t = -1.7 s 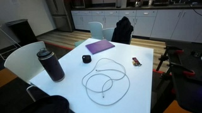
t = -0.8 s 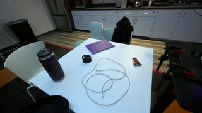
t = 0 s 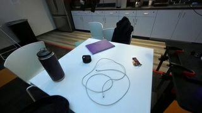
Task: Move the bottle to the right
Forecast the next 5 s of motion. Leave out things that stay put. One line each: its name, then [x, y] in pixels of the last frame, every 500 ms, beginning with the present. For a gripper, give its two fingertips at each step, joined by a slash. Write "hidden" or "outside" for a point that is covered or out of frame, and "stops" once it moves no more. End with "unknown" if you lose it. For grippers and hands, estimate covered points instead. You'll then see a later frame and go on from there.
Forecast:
gripper: [92, 12]/[82, 10] [89, 16]/[79, 14] [70, 31]/[57, 32] [59, 41]/[47, 46] [54, 42]/[41, 48] [52, 46]/[40, 53] [51, 48]/[39, 56] [51, 48]/[40, 56] [52, 50]/[42, 58] stops

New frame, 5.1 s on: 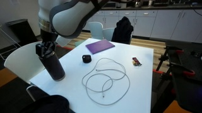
dark purple bottle: [52, 65] [53, 64] [57, 58] [62, 50] [73, 41] [89, 35] [106, 31] [113, 31] [118, 35] [119, 38] [119, 41]
gripper: [52, 50]/[43, 58] [53, 50]/[43, 57] [53, 45]/[43, 52] [62, 35]/[52, 40] [74, 26]/[65, 29] [93, 22]/[84, 24] [112, 17]/[103, 19] [120, 21]/[111, 22] [125, 24]/[116, 26] [126, 28]/[117, 29] [125, 32]/[116, 33]

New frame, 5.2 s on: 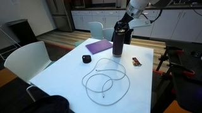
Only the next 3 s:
gripper: [124, 33]/[116, 34] [122, 33]/[114, 35] [121, 31]/[112, 33] [123, 31]/[113, 32] [126, 27]/[117, 30] [124, 6]/[113, 6] outside

